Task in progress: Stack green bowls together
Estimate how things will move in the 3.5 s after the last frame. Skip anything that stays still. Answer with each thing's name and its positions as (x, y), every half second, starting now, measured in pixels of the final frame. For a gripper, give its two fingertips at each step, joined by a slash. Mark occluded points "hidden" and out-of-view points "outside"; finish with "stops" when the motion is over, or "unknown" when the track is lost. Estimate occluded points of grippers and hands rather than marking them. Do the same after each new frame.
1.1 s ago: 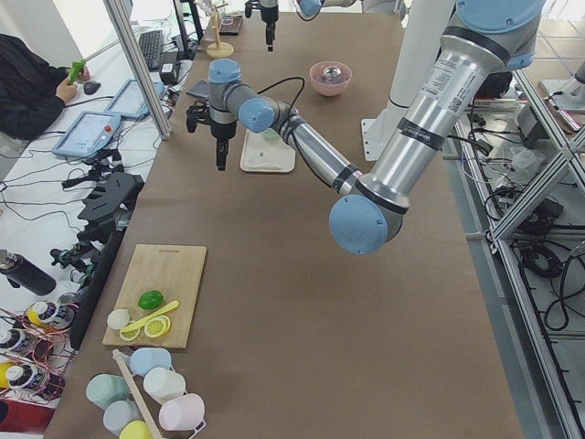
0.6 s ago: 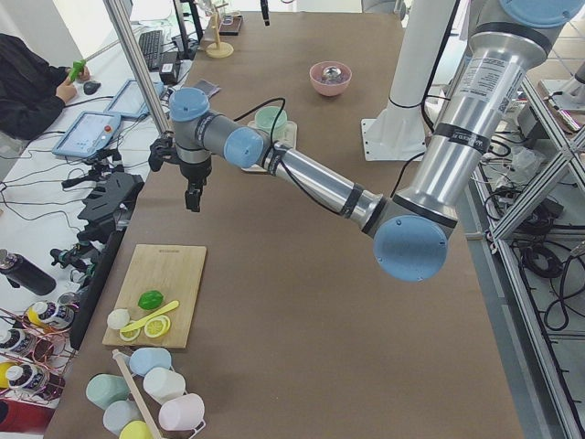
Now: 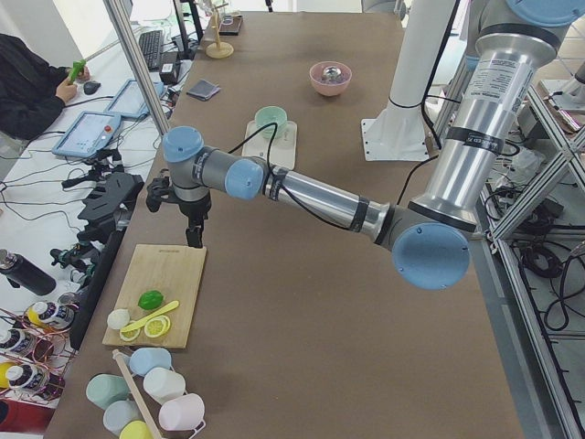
robot's left gripper: (199, 247)/(205, 221) (209, 276)/(211, 248) (215, 303)/(217, 272) (223, 311)/(226, 279) stops

